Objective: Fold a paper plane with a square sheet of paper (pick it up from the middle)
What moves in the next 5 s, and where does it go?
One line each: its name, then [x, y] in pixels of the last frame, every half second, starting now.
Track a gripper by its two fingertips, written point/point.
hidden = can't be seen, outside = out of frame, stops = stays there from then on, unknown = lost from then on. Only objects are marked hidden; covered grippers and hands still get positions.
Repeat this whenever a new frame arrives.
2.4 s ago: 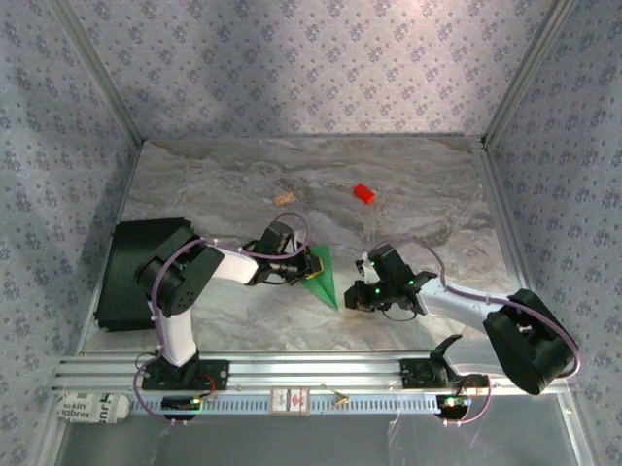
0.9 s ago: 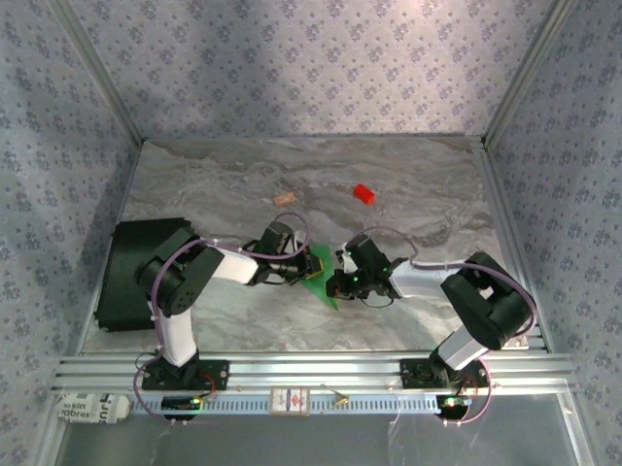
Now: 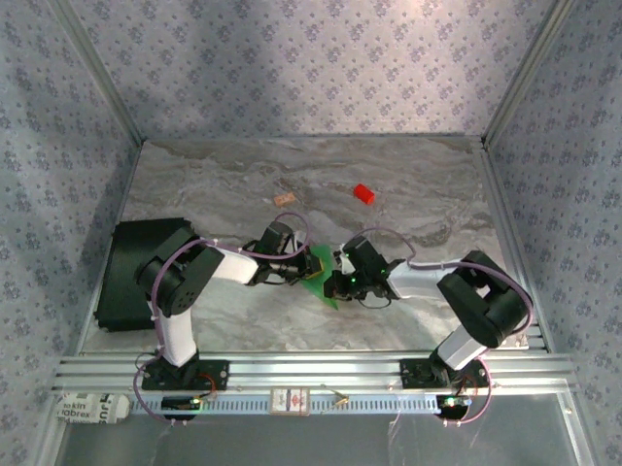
robot's right gripper: [324, 294]/[324, 294] [329, 299]/[329, 299] [334, 304]/[334, 304] [337, 301]/[338, 302] [325, 300]/[326, 300] [332, 307]/[332, 307] [338, 297]/[338, 297] [321, 284]/[322, 284] [325, 291]/[325, 291] stops

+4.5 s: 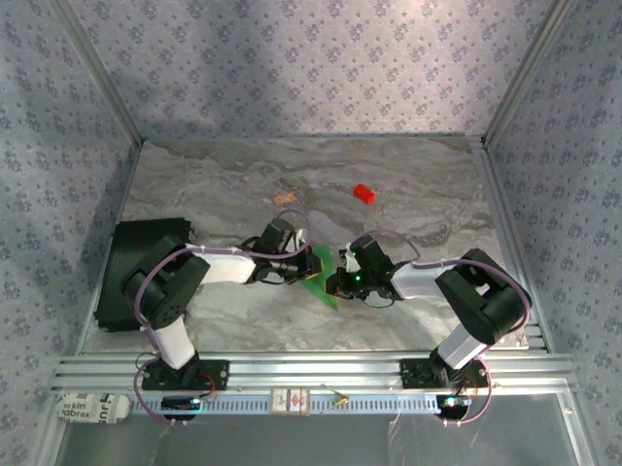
robot's left gripper: [323, 270]/[323, 270] [319, 271]/[319, 271] [310, 257]/[310, 257] [299, 246]/[299, 246] [323, 258]/[323, 258] [322, 271]/[322, 271] [315, 265]/[315, 265] stops
robot's right gripper: [326, 291]/[326, 291] [326, 291]/[327, 292] [326, 292]/[326, 292] [327, 292]/[327, 292] [328, 293]/[328, 293] [329, 294]/[329, 294] [332, 295]/[332, 295] [323, 287]/[323, 287] [321, 288]/[322, 288] [316, 276]/[316, 276] [320, 283]/[320, 283]

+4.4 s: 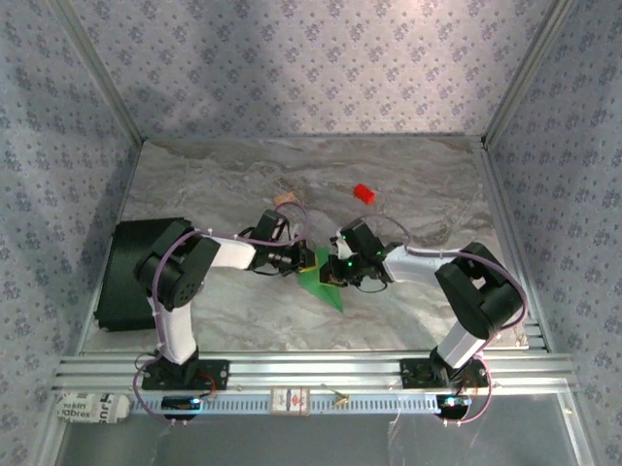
robot's left gripper: [316, 265]/[316, 265] [317, 264]/[317, 264] [317, 264]/[317, 264] [317, 265]/[317, 265] [317, 265]/[317, 265] [317, 264]/[317, 264] [322, 257]/[322, 257] [329, 284]/[329, 284] [328, 286]/[328, 286] [319, 272]/[319, 272] [311, 258]/[311, 258]
robot's right gripper: [320, 281]/[320, 281] [317, 281]/[318, 281] [325, 293]/[325, 293] [331, 300]/[331, 301] [339, 309]/[340, 309] [331, 297]/[331, 297] stops

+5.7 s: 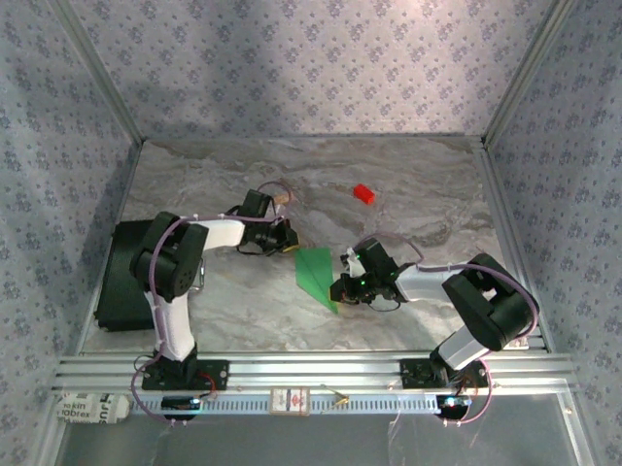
green folded paper: [317, 276] [317, 276] [317, 275] [317, 275] [317, 274] [317, 274] [317, 273] [317, 273] [331, 263] [366, 241] [364, 247]
robot's left gripper: [298, 244]/[298, 244] [316, 252]/[316, 252] [318, 266]/[318, 266] [316, 264]/[316, 264] [316, 264]/[316, 264] [316, 264]/[316, 264] [315, 264]/[315, 264] [316, 264]/[316, 264] [311, 251]/[318, 246] [297, 245]/[306, 241] [273, 242]/[282, 237]
robot's right gripper: [330, 298]/[331, 298] [331, 298]/[331, 298] [333, 299]/[335, 299] [342, 296]/[352, 300] [338, 309]/[345, 313] [336, 309]/[343, 312] [332, 300]/[338, 303] [332, 297]/[335, 299] [344, 291]/[345, 291] [376, 272]/[377, 272] [374, 282]/[375, 281]

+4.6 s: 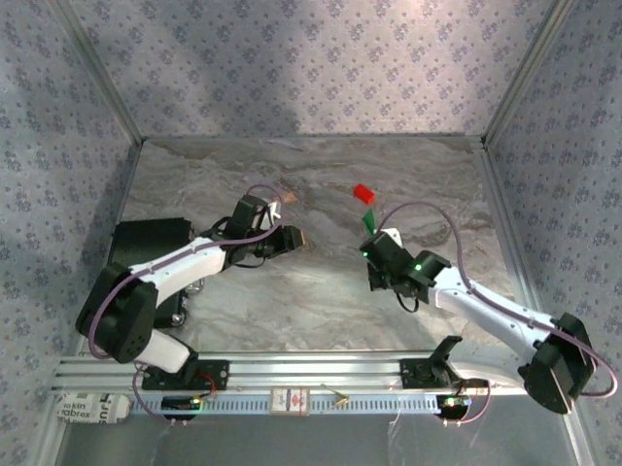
green folded paper: [373, 236] [362, 250] [351, 263] [345, 269] stops
robot's left gripper: [293, 245]/[302, 241] [269, 242]/[278, 237] [269, 244]/[278, 238] [279, 249]/[284, 245] [284, 252]/[289, 249] [285, 252]/[290, 249] [307, 255]/[311, 253] [341, 261]/[344, 260] [337, 267]/[339, 267] stops
robot's right gripper: [383, 270]/[383, 270] [366, 289]/[368, 288] [342, 292]/[351, 288] [350, 284]/[351, 284] [345, 285]/[347, 285] [335, 287]/[336, 288] [348, 268]/[352, 273] [365, 275]/[370, 279] [363, 275]/[371, 281] [358, 275]/[366, 282] [356, 271]/[363, 277]

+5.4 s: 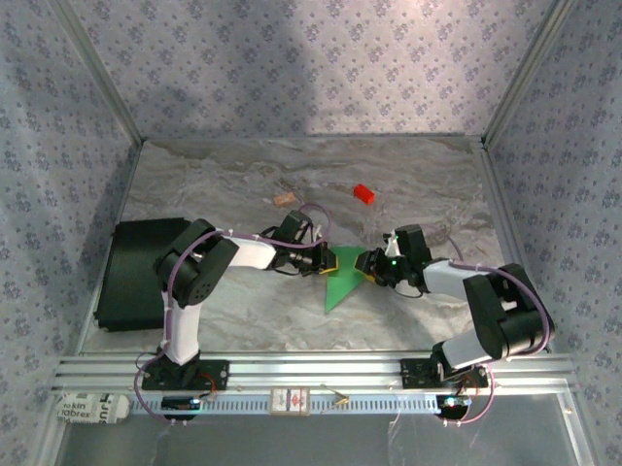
robot's right gripper: [354, 266]/[361, 271] [353, 261]/[359, 266] [350, 260]/[357, 266] [348, 256]/[355, 261] [351, 259]/[352, 260] [357, 268]/[357, 268] [356, 270]/[356, 271] [349, 268]/[353, 272] [347, 261]/[352, 265] [349, 262]/[351, 264] [354, 260]/[354, 261]

